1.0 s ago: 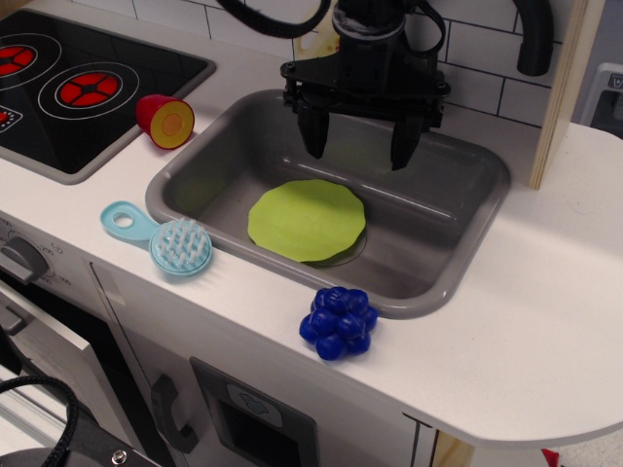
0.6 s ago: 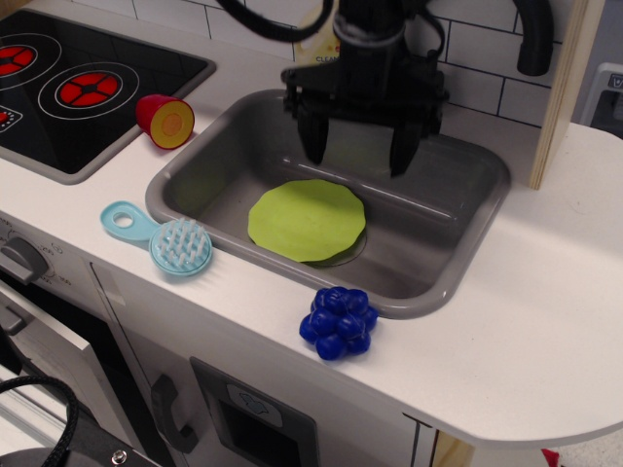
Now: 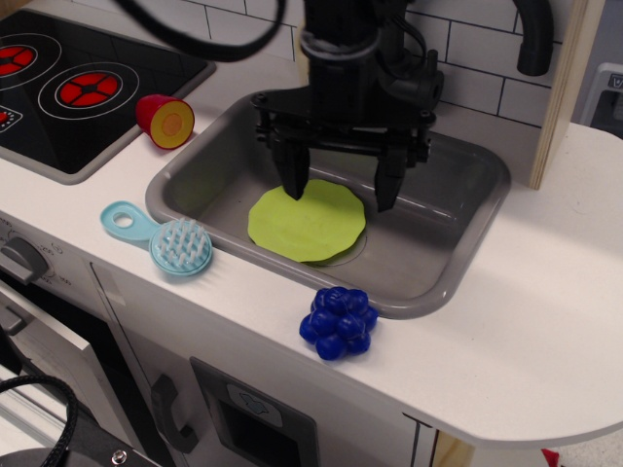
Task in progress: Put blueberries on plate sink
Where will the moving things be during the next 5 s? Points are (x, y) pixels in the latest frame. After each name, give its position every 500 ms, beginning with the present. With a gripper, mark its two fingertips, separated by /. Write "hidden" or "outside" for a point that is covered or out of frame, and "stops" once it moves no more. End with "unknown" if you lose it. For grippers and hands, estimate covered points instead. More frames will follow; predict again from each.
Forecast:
blue toy blueberry cluster: (339, 323) (339, 323) (339, 323) (341, 324) (349, 327) (350, 309) (351, 229) (337, 201) (311, 196) (305, 210) (305, 208)
black robot gripper: (295, 198)/(384, 210) (292, 254)/(387, 275) (308, 299)/(406, 321) (306, 316)/(399, 338) (306, 337)/(390, 357) (306, 321)/(392, 335) (310, 247)/(392, 249) (302, 217)/(374, 216) (280, 208)/(343, 207) (278, 212)/(347, 210) (279, 196)/(349, 192)

